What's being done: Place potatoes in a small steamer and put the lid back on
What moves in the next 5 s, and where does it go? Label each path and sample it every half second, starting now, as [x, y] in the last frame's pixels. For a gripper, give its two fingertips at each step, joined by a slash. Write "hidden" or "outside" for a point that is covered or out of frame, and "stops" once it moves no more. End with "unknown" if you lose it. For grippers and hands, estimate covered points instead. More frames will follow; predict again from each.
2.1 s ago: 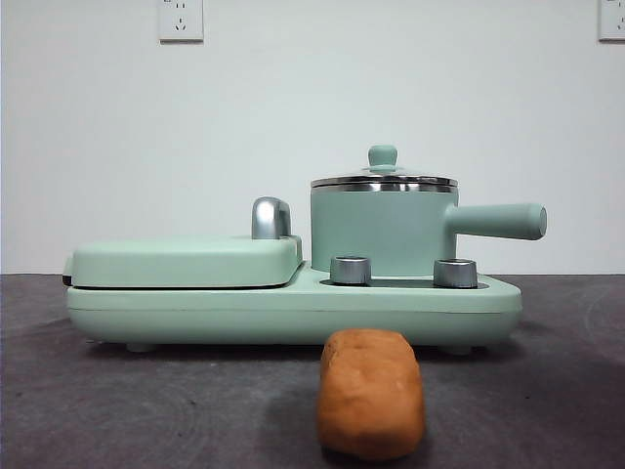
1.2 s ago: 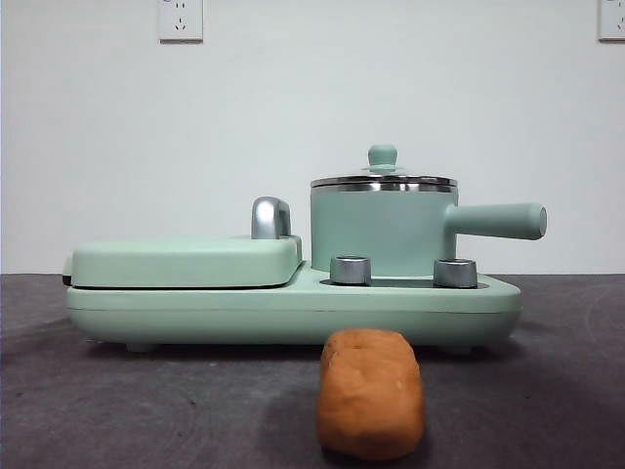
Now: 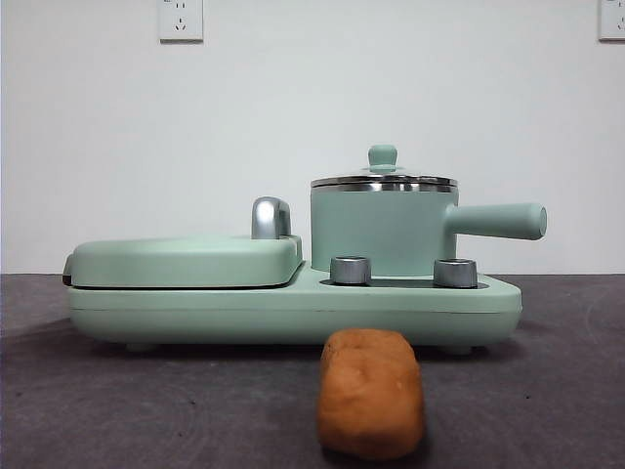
glass lid with green knob: [384, 171] [384, 171] [384, 171] [384, 171] [384, 171] [384, 171] [384, 171] [384, 171] [384, 171] [384, 164] [381, 123]
left gripper: outside [87, 6]/[115, 0] [183, 20]/[228, 0] [275, 59]/[339, 0] [336, 120]/[404, 92] [355, 152]/[420, 137] [361, 169]/[417, 166] [371, 166]/[409, 166] [375, 166]/[401, 164] [374, 157]/[401, 156] [370, 109]/[398, 108]

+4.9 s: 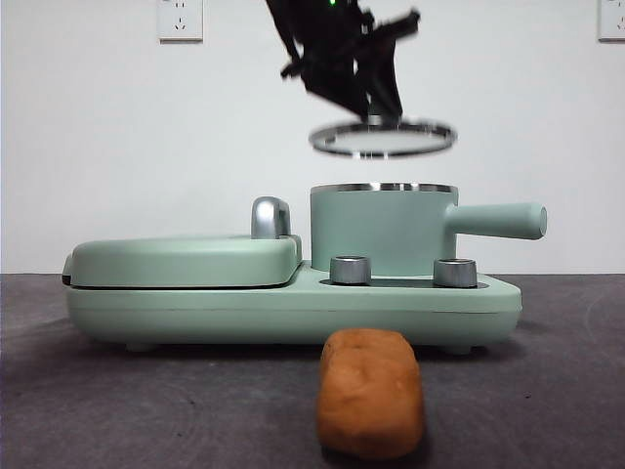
glass lid with green knob: [383, 133] [362, 86] [291, 53] [241, 12] [178, 3] [169, 7] [160, 36] [161, 39] [186, 46] [285, 76] [352, 130]
orange-brown potato: [370, 394] [370, 394] [370, 394] [370, 394] [370, 394] [370, 346] [388, 146] [385, 184] hidden hidden hidden
left gripper: [372, 119]/[399, 118] [351, 72]/[380, 69] [282, 31]/[311, 28] outside outside outside outside [164, 3]/[186, 3] [186, 14]/[210, 13] [277, 57]/[304, 55] [341, 119]/[369, 117]
right gripper: outside outside [450, 64]/[533, 138] [347, 197]/[454, 242] [292, 368]/[419, 387] [322, 351]/[407, 336] [363, 149]/[413, 146] [363, 189]/[406, 187] [358, 198]/[413, 197] outside outside

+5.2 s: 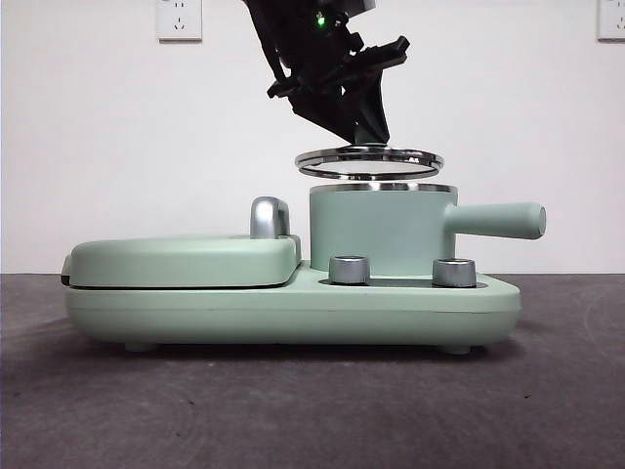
glass lid with green knob: [369, 155] [378, 156] [381, 165] [383, 168] stops
left gripper: [359, 146]/[387, 144] [368, 150]/[394, 147] [371, 162]/[398, 159] [372, 165]/[400, 162] [374, 167]/[405, 164] [363, 155]/[417, 149] outside outside outside outside outside

